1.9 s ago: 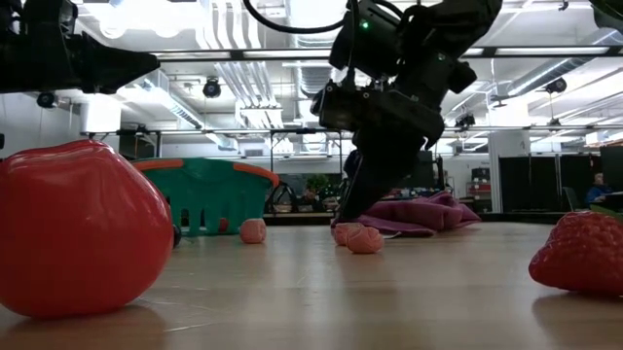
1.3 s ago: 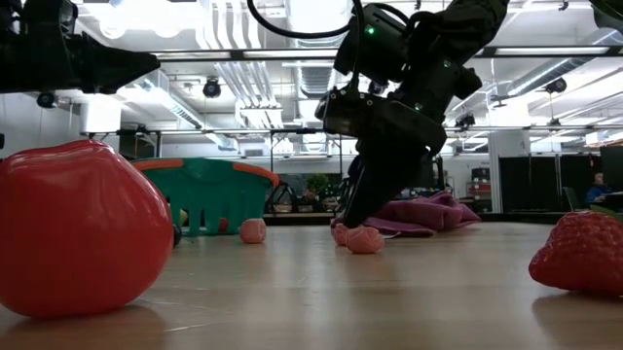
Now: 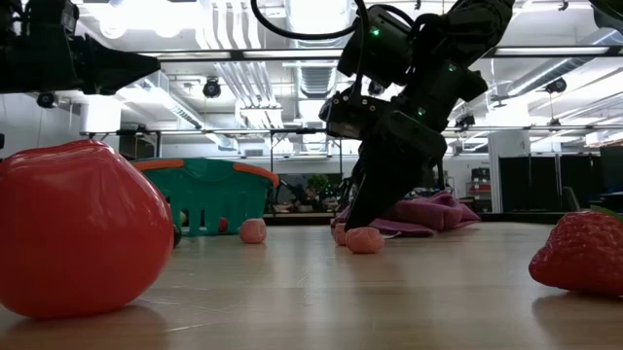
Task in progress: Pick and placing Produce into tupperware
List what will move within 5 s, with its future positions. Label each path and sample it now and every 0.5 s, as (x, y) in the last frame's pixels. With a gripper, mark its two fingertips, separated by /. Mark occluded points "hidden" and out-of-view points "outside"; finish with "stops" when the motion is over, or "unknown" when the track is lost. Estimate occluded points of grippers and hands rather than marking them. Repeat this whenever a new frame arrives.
pink toy raspberry: (349, 234) (347, 233) (336, 220) (289, 164) (250, 111) (237, 96) (223, 142) (235, 157) hidden hidden hidden
robot's right gripper: (347, 232)/(344, 233) (349, 234)/(347, 234) (341, 228)/(341, 228) (281, 160)/(281, 160) (250, 111)/(251, 111) (234, 89)/(235, 89) (220, 135)/(221, 136) (232, 158)/(233, 158) (249, 168)/(250, 168) (246, 167)/(250, 169) (251, 64)/(255, 83)

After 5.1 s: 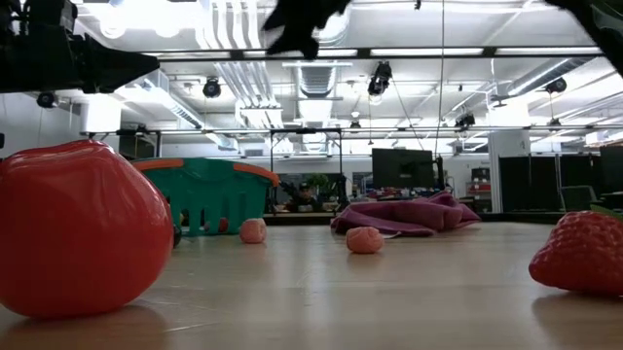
pink toy raspberry: (365, 240) (365, 240) (365, 240) (365, 240) (365, 240) (365, 240) (363, 239) (344, 219) (275, 140) hidden hidden
robot's right gripper: (263, 31)/(264, 52) (337, 7)/(332, 29) (351, 108)/(344, 123) (356, 126)/(346, 143) (349, 196)/(339, 202) (364, 259)/(352, 253) (365, 251)/(356, 247) (340, 232)/(338, 230) (268, 148)/(269, 146) (219, 68)/(220, 71) outside

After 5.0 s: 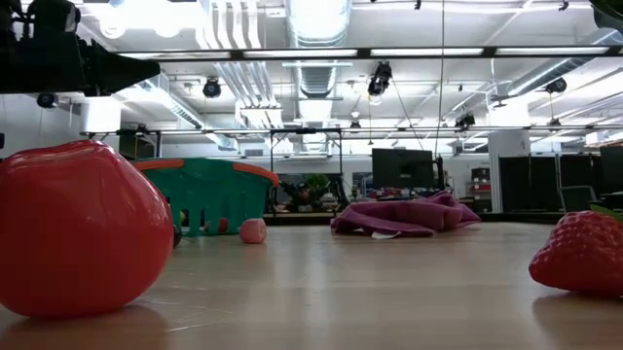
pink toy raspberry: hidden hidden hidden hidden (269, 53) (258, 93) (237, 114) hidden hidden hidden hidden
robot's right gripper: outside outside outside outside (265, 49)/(269, 49) (254, 89)/(256, 90) (229, 124)/(231, 125) (233, 165)/(235, 166) (236, 171)/(241, 173) (228, 143)/(238, 152) outside

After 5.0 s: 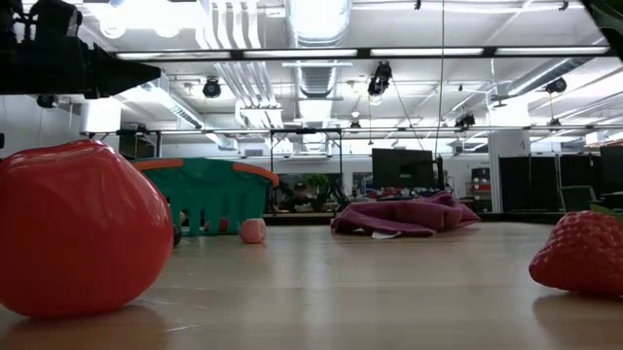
robot's right gripper: outside outside outside outside outside outside/(385, 14) (486, 60)/(446, 101) (554, 109)/(465, 156) (618, 219)/(501, 226) outside/(525, 263) outside/(533, 279)

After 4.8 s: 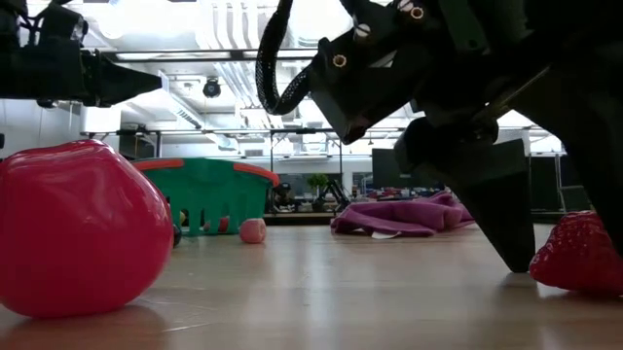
red toy strawberry: (584, 253) (567, 250) (512, 216) (458, 183) (404, 150) hidden hidden hidden hidden hidden hidden
robot's right gripper: outside/(531, 279) outside/(547, 281) outside/(577, 283) outside/(583, 267) (398, 164)/(380, 170) outside/(252, 1) outside outside outside outside outside

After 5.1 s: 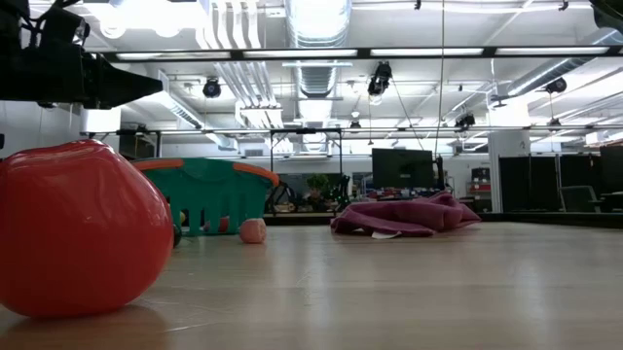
red toy strawberry: hidden hidden (224, 13) (223, 35) (226, 58) (223, 89) (225, 132) (229, 155) (226, 218) stops
robot's left gripper: (160, 91)/(160, 89) (161, 91)/(160, 90) (161, 96)/(160, 94) (161, 96)/(160, 94) (147, 78)/(146, 73) (143, 39)/(141, 29) stops
robot's right gripper: outside outside outside (211, 25)/(214, 32) (214, 54)/(217, 59) (214, 83)/(218, 87) (210, 135)/(214, 139) (217, 153)/(222, 157) (218, 156)/(225, 163) (220, 96)/(228, 119) (280, 11)/(281, 41)

